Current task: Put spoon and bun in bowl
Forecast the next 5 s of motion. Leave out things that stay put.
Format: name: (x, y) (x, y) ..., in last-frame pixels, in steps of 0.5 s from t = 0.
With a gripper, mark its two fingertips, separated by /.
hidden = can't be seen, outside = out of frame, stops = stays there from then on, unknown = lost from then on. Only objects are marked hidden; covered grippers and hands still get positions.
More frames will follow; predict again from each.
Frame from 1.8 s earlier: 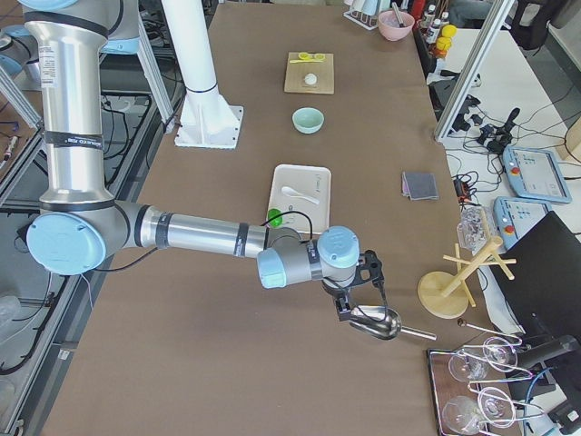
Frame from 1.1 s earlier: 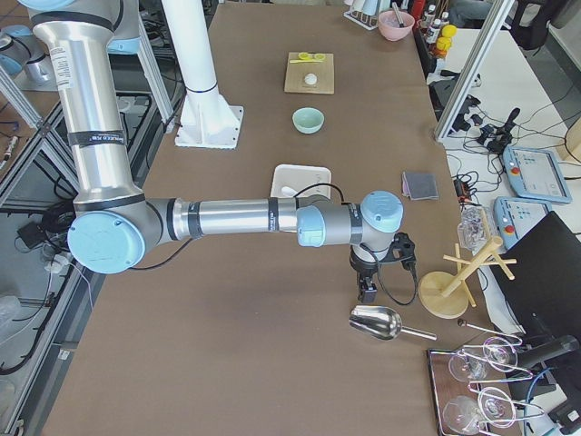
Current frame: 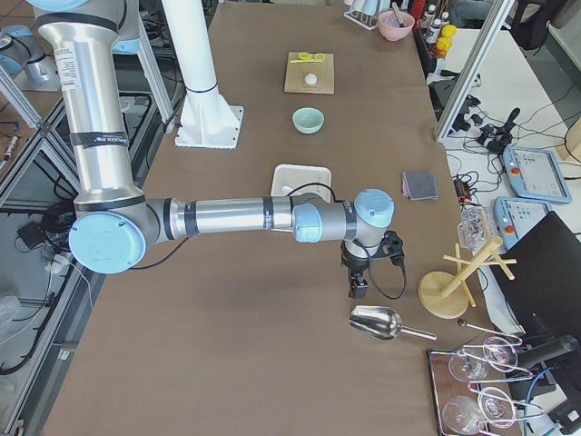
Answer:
white spoon: (299, 194) hidden (299, 194) (299, 194) (299, 194) (299, 192) (301, 184) (302, 169) (305, 143) (307, 127) (309, 126)
robot's left gripper: outside/(326, 2) outside/(324, 3) outside/(323, 4) outside/(323, 4) outside/(325, 6) outside/(325, 6) outside/(325, 7) (329, 12)/(330, 20) (329, 37)/(331, 46) (326, 49)/(328, 58) (317, 56)/(320, 66)
robot's right gripper: (345, 266)/(352, 294) (341, 221)/(341, 245) (331, 186)/(324, 204) (324, 185)/(316, 201) (319, 189)/(312, 201) (312, 192)/(307, 202) (308, 194)/(306, 197) (313, 168)/(310, 170) (309, 134)/(307, 136) (312, 126)/(309, 128) (316, 126)/(313, 128)

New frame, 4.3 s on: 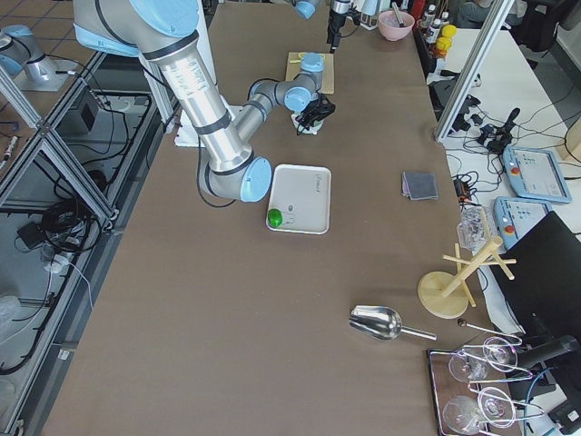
white bun: hidden hidden hidden hidden hidden (310, 81) (307, 90) (304, 98) (302, 104) hidden hidden
robot's left gripper: (328, 45)/(331, 55) (321, 53)/(324, 62) (312, 61)/(314, 72) (306, 66)/(307, 77) (305, 71)/(305, 82) (305, 77)/(306, 81) (309, 81)/(309, 83) (301, 96)/(301, 96) (295, 109)/(295, 110) (290, 107)/(295, 114) (297, 91)/(300, 101)
robot's right gripper: (310, 128)/(307, 130) (315, 125)/(312, 127) (323, 123)/(315, 129) (336, 126)/(320, 137) (336, 129)/(320, 140) (336, 129)/(320, 140) (337, 130)/(321, 142) (342, 143)/(327, 157) (347, 156)/(332, 172) (348, 159)/(333, 175) (350, 165)/(337, 183)

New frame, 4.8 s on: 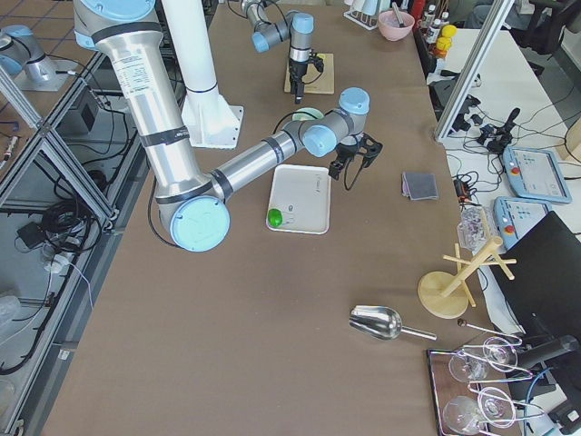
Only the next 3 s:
robot's left gripper: (293, 96)/(297, 105) (311, 76)/(311, 85) (322, 48)/(319, 58) (326, 27)/(321, 36) (325, 11)/(320, 20) (321, 4)/(316, 13) (320, 2)/(315, 10)
robot's right gripper: (350, 162)/(336, 179) (348, 187)/(338, 207) (344, 228)/(339, 253) (348, 250)/(344, 277) (351, 259)/(346, 287) stops

